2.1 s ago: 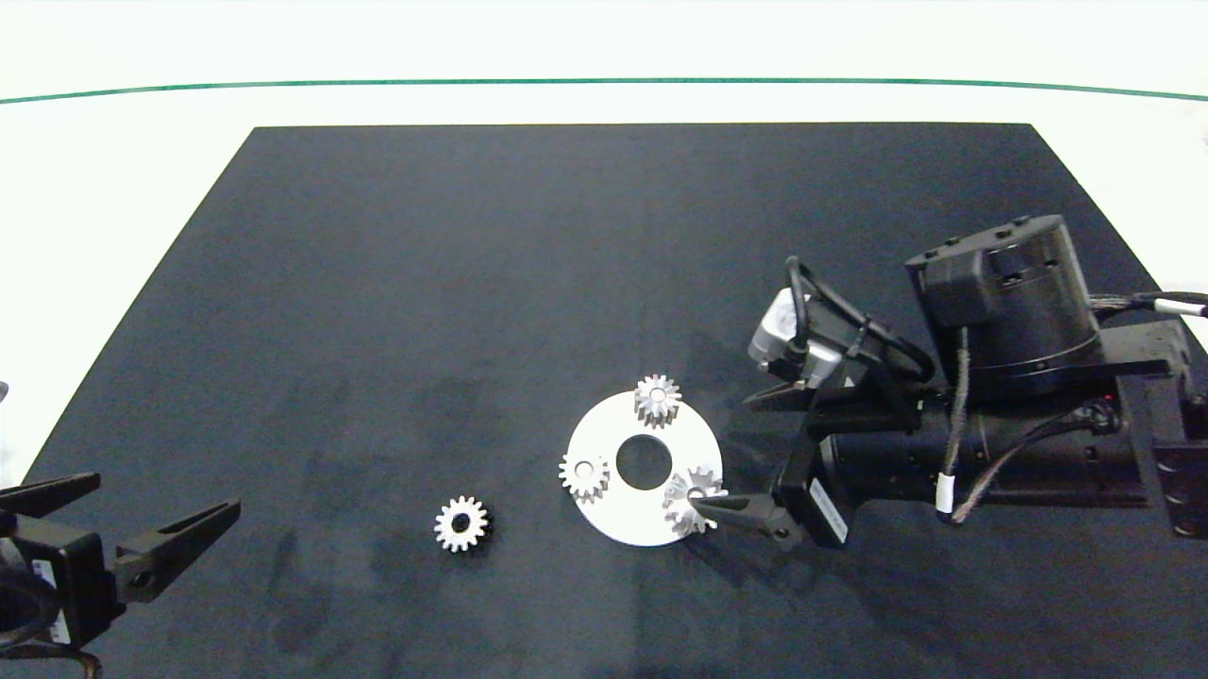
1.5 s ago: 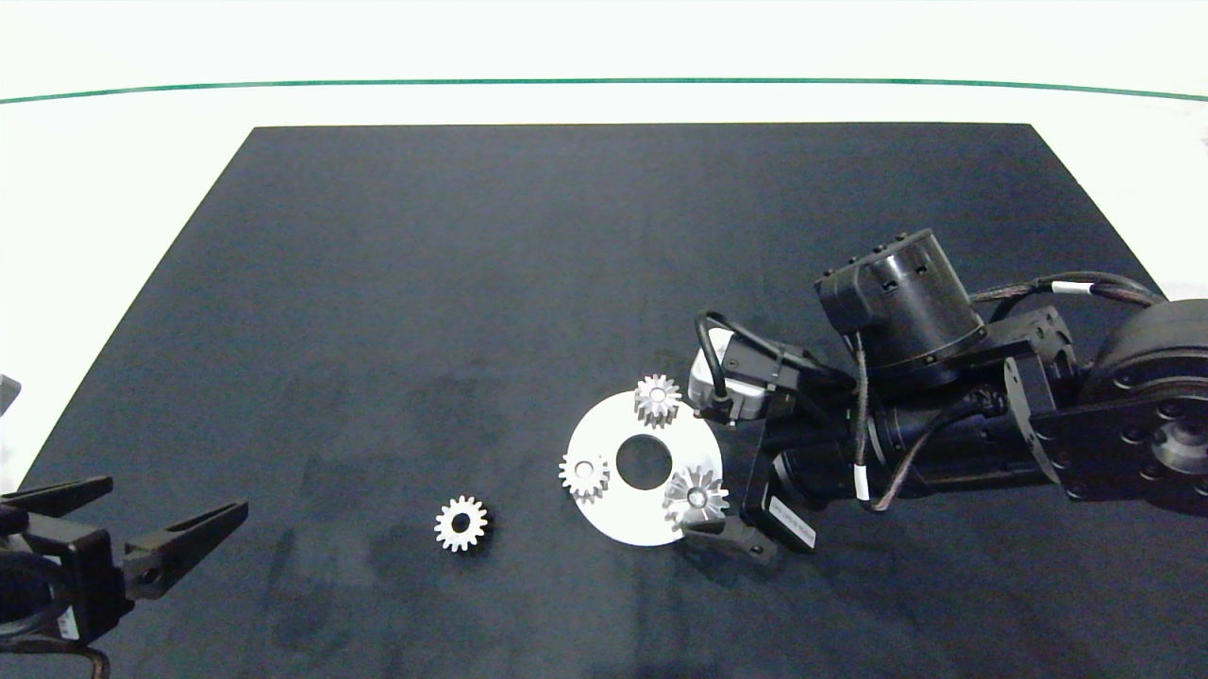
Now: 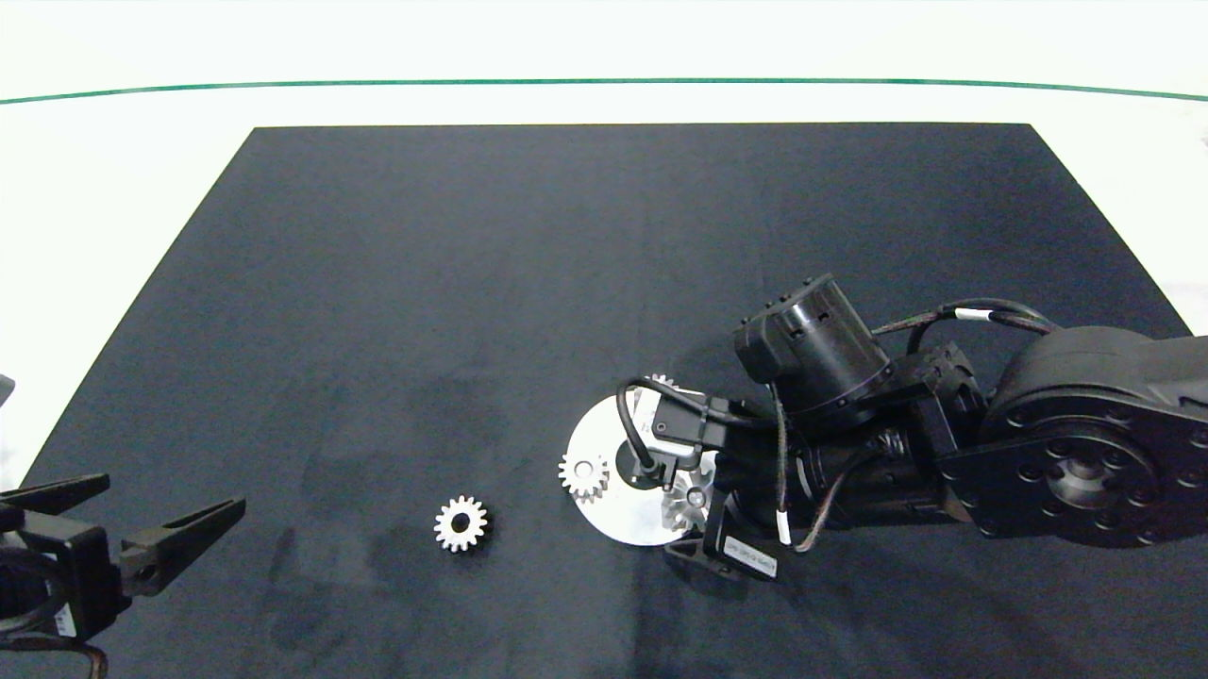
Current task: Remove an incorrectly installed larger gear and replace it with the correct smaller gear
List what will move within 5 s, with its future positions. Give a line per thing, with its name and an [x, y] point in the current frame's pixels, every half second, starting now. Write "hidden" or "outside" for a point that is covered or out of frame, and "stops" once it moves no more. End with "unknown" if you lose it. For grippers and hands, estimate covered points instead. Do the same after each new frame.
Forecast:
large silver gear: [695, 500] [695, 500] [695, 500] [695, 500] [695, 500] [695, 498] [695, 492] [699, 470] [750, 443] [825, 415] [844, 417]
robot's left gripper: [146, 503] [146, 505] [146, 510] [145, 512] [145, 514] [146, 515] [136, 504] [118, 485] [111, 486] [120, 490] [125, 493]
robot's right gripper: [700, 477] [701, 475] [694, 479] [694, 480] [696, 482] [695, 479] [696, 471] [695, 447] [753, 396] [834, 394] [854, 407]

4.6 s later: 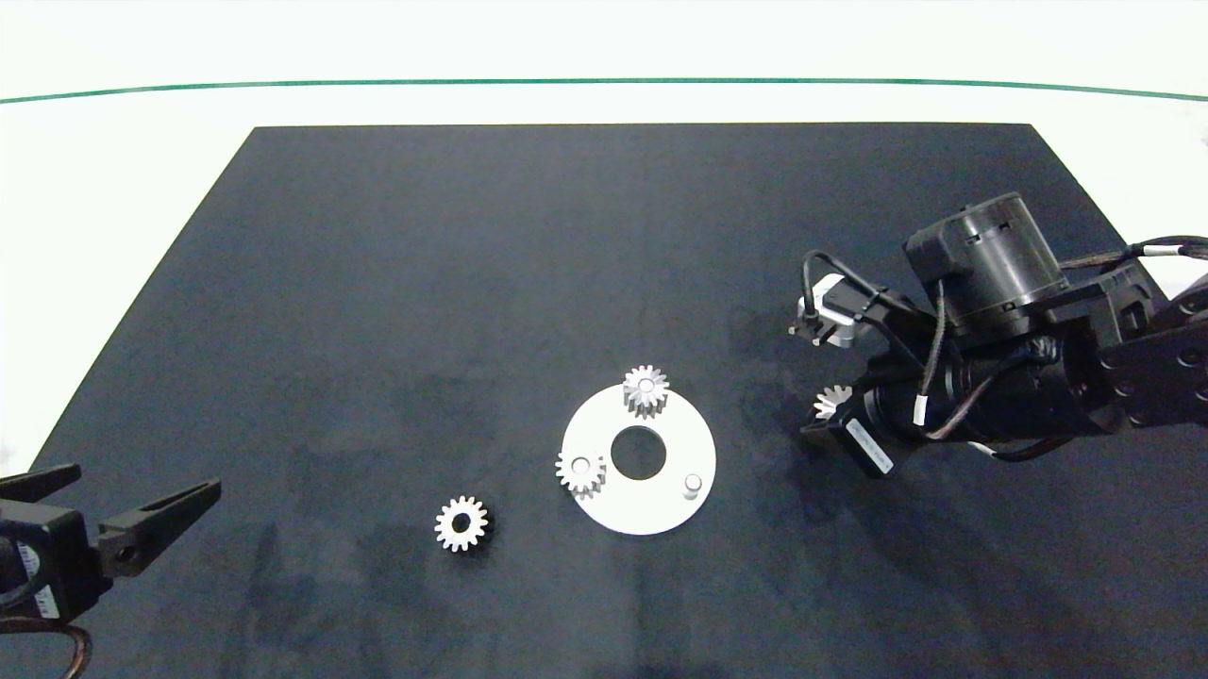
large silver gear: [840, 409] [846, 418] [851, 428] [857, 434] stops
robot's left gripper: [121, 490] [125, 494] [127, 498] [127, 500] [172, 539] [231, 555] [322, 584] [387, 551] [421, 540] [433, 525] [434, 519]
robot's right gripper: [842, 398] [855, 408] [860, 415] [878, 414] [976, 390] [1119, 378] [1178, 388] [1187, 390] [1191, 393] [1195, 401] [1199, 403]

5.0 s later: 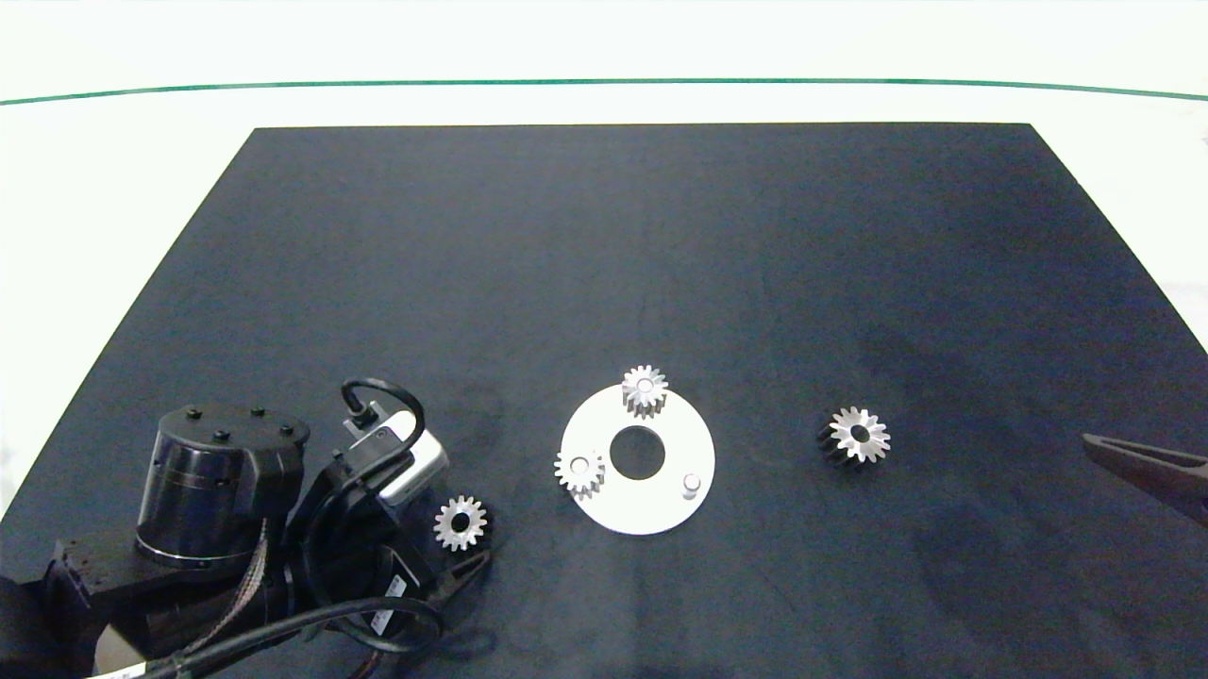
small silver gear: [462, 524] [462, 524] [462, 524] [457, 521] [457, 521] [458, 523] [471, 528] [494, 518] [538, 515] [602, 515] [667, 505]
robot's left gripper: [434, 519] [444, 520] [446, 523] [446, 527] [447, 531] [449, 537] [461, 531] [479, 533] [518, 523] [597, 524] [655, 507]
robot's right gripper: [1199, 403] [1205, 403] outside outside outside outside outside outside outside outside outside

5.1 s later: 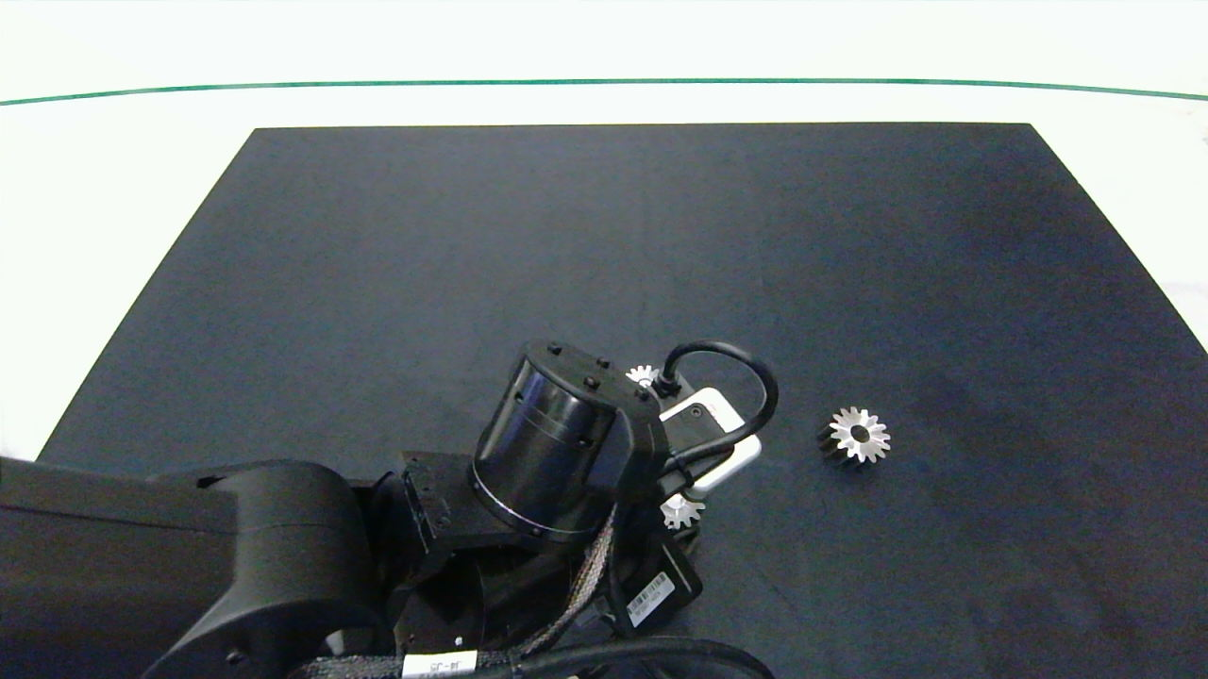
small silver gear: [679, 502] [691, 497] [696, 487] [706, 483] [706, 482] [720, 468] [736, 455] [736, 455] [736, 455] hidden hidden
robot's left gripper: [662, 506] [676, 499] [676, 492] [689, 484] [680, 489] [674, 475] [676, 470] [686, 467] [702, 466] [704, 460] [712, 468]

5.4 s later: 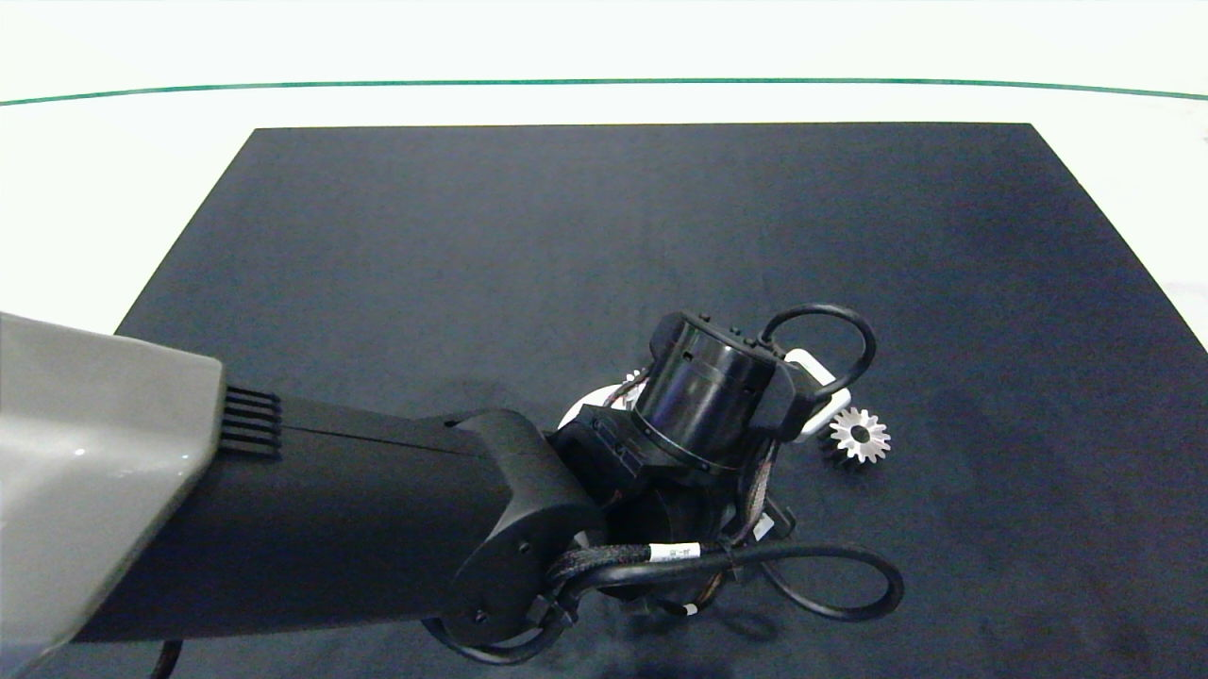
small silver gear: hidden hidden hidden hidden hidden hidden hidden hidden hidden [751, 460] [727, 442]

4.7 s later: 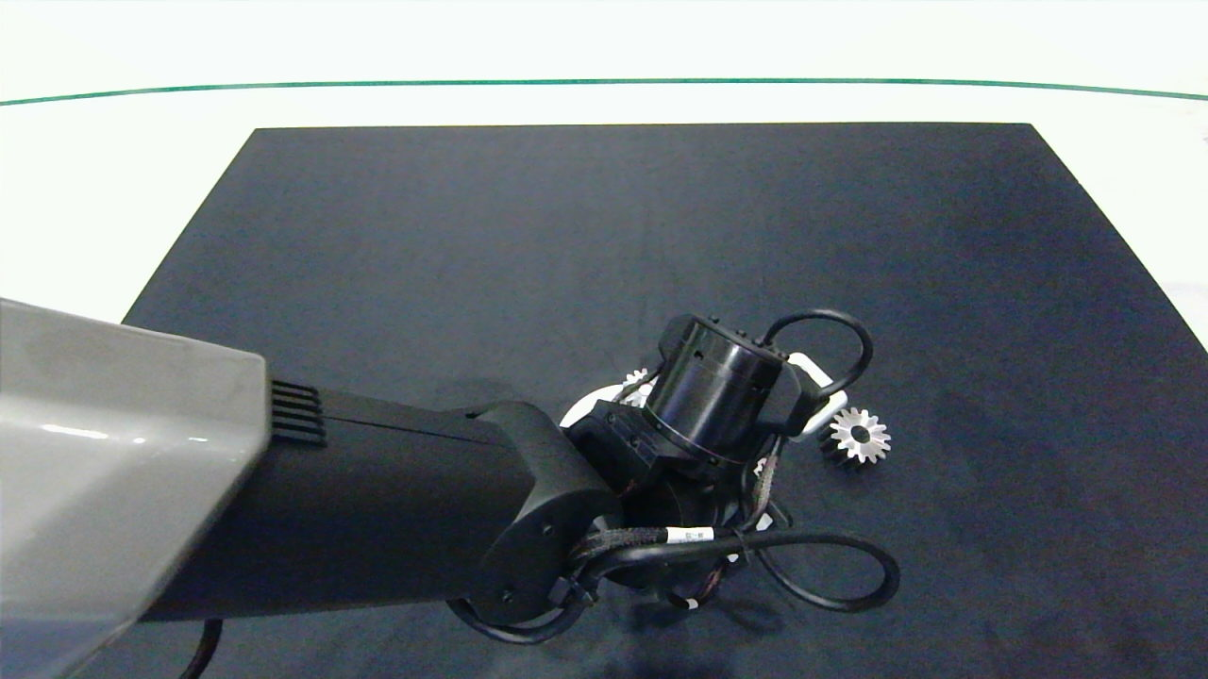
small silver gear: [748, 453] [709, 434] [670, 434] [663, 446] [658, 464] [684, 486] stops
robot's left gripper: [733, 462] [699, 440] [663, 440] [645, 463] [644, 467] [677, 493] [672, 481] [673, 484] stops

